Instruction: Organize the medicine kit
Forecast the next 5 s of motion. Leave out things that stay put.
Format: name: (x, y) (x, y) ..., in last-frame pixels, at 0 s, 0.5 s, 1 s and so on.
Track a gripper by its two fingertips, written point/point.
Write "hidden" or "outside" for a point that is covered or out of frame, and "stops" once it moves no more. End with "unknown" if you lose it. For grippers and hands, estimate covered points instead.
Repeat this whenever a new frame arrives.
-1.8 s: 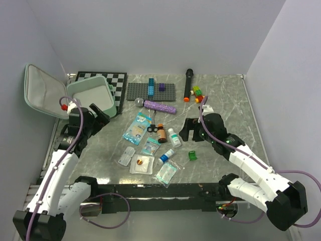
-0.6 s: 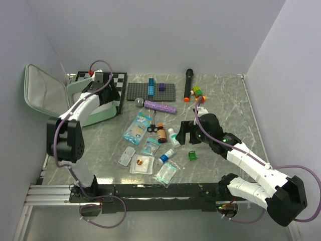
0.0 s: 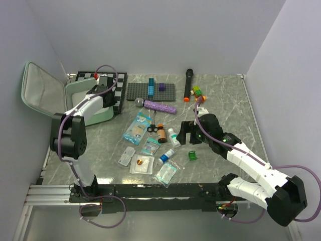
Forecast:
mint green medicine case: (68, 95) (60, 113) (61, 119) (69, 127) (67, 131) (69, 132) (85, 132) (100, 132) (92, 137) stops
large blue packet: (137, 129) (137, 129) (137, 129) (138, 129) (139, 129) (139, 129) (143, 129) (147, 129) stops
clear bandage packet: (126, 156) (126, 156) (126, 156) (126, 156) (126, 156) (127, 156) (132, 156) (137, 156) stops
robot's left gripper: (109, 104)/(110, 104) (106, 121)/(106, 121) (110, 131)/(110, 131) (123, 138)/(123, 138) (120, 144)/(120, 144) (123, 148)/(123, 148) (136, 149)/(136, 149) (135, 147)/(135, 147) (126, 147)/(131, 146) (122, 138)/(131, 136) (115, 136)/(122, 133)
robot's right gripper: (177, 138)/(191, 136) (177, 137)/(191, 135) (177, 137)/(191, 135) (176, 137)/(191, 136) (177, 140)/(191, 139) (177, 141)/(191, 139) (177, 142)/(191, 140) (178, 143)/(192, 141) (176, 141)/(191, 140) (172, 135)/(187, 134) (158, 129)/(171, 126)

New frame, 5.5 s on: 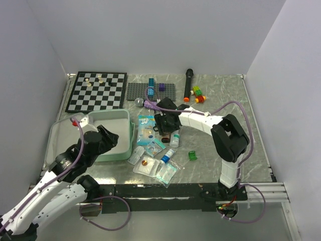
brown bottle with orange cap: (165, 134) (165, 134) (162, 129) (133, 116) hidden hidden hidden hidden (119, 122) stops
white bottle with green label: (175, 138) (176, 138) (176, 138) (172, 138) (168, 138) stops
robot's left gripper: (110, 139)/(117, 135) (111, 139)/(118, 136) (111, 140)/(117, 136) (96, 138)/(101, 134) (93, 138)/(96, 134) (95, 139)/(99, 134) (96, 139)/(100, 135) (96, 139)/(100, 134) (99, 138)/(103, 133) (112, 142)/(116, 138) (115, 142)/(119, 139)
robot's right gripper: (160, 134)/(170, 131) (160, 135)/(168, 132) (162, 136)/(168, 133) (126, 116)/(132, 110) (115, 128)/(118, 122) (115, 131)/(118, 124) (121, 131)/(124, 119) (121, 130)/(125, 116) (131, 128)/(143, 116) (163, 144)/(177, 139) (163, 141)/(176, 139)

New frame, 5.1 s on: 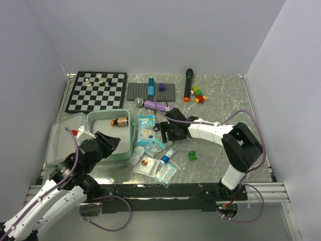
white bottle with green label: (167, 137) (170, 136) (158, 133) (134, 130) (118, 129) (119, 129) stops
robot's left gripper: (115, 142)/(119, 139) (114, 142)/(119, 139) (112, 143)/(116, 139) (98, 141)/(100, 136) (94, 142)/(96, 138) (96, 141)/(99, 136) (97, 140)/(101, 136) (98, 141)/(102, 136) (99, 141)/(103, 136) (100, 140)/(104, 135) (105, 139)/(108, 134)
robot's right gripper: (163, 141)/(176, 139) (165, 141)/(174, 138) (165, 130)/(172, 127) (119, 122)/(124, 115) (118, 136)/(121, 129) (120, 133)/(124, 124) (119, 132)/(125, 123) (119, 140)/(121, 138) (120, 133)/(122, 131) (121, 127)/(127, 124) (147, 131)/(161, 125)

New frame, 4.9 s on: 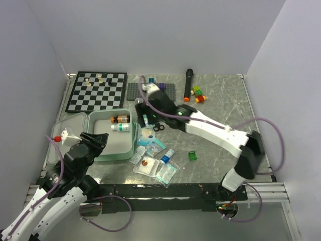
small white bottle with blue label: (167, 157) (167, 157) (166, 156) (165, 155) (165, 155) (165, 152) (161, 137) (138, 131) (120, 133) (119, 135) (118, 136)
robot's left gripper: (103, 138)/(107, 134) (111, 139)/(115, 134) (112, 138)/(116, 134) (109, 139)/(113, 135) (107, 141)/(111, 136) (107, 141)/(111, 137) (107, 142)/(111, 137) (105, 143)/(109, 138) (104, 143)/(107, 138) stops
robot's right gripper: (138, 121)/(152, 115) (165, 160)/(180, 155) (161, 158)/(173, 155) (162, 146)/(165, 145) (162, 154)/(174, 151) (162, 157)/(168, 156) (160, 137)/(164, 134) (124, 130)/(124, 126) (119, 138)/(119, 135) (122, 136)/(123, 128) (118, 132)/(122, 122)

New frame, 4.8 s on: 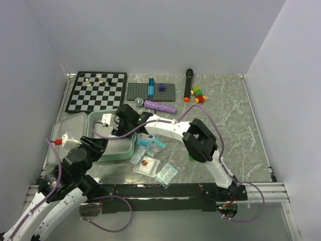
robot's left gripper: (104, 143)/(107, 138) (105, 141)/(109, 137) (110, 140)/(114, 136) (114, 138)/(115, 137) (118, 139)/(118, 139) (125, 137)/(125, 137) (122, 129)/(124, 128) (113, 134)/(118, 129) (112, 135)/(117, 131) stops
robot's right gripper: (122, 136)/(124, 128) (123, 122)/(129, 112) (157, 149)/(163, 146) (158, 148)/(163, 145) (164, 148)/(170, 145) (165, 148)/(171, 145) (166, 149)/(172, 146) (163, 162)/(173, 154) (154, 168)/(163, 160) (151, 165)/(157, 161) (158, 162)/(158, 162)

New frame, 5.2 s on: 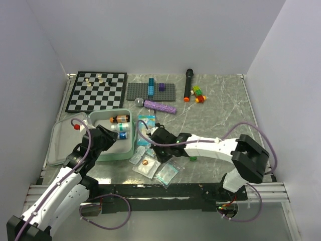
white gauze packet: (146, 167) (148, 166) (151, 165) (156, 159) (161, 148) hidden (152, 129) (127, 124) (108, 121) (101, 124) (101, 130)
small round copper tin: (145, 162) (147, 162) (152, 161) (154, 161) hidden hidden hidden hidden (164, 133) stops
robot's left gripper: (112, 138)/(116, 133) (112, 138)/(117, 133) (112, 139)/(117, 134) (112, 139)/(117, 134) (112, 139)/(117, 134) (111, 138)/(116, 134) (105, 133)/(110, 129) (88, 133)/(92, 128) (80, 141)/(82, 134) (76, 144)/(77, 137) (76, 144)/(78, 137)
robot's right gripper: (159, 160)/(159, 160) (153, 162)/(157, 158) (154, 163)/(154, 163) (163, 155)/(163, 155) (172, 138)/(172, 138) (175, 134)/(175, 134) (163, 129)/(163, 129) (129, 119)/(129, 119) (115, 120)/(115, 120) (110, 126)/(110, 126) (104, 128)/(110, 129)

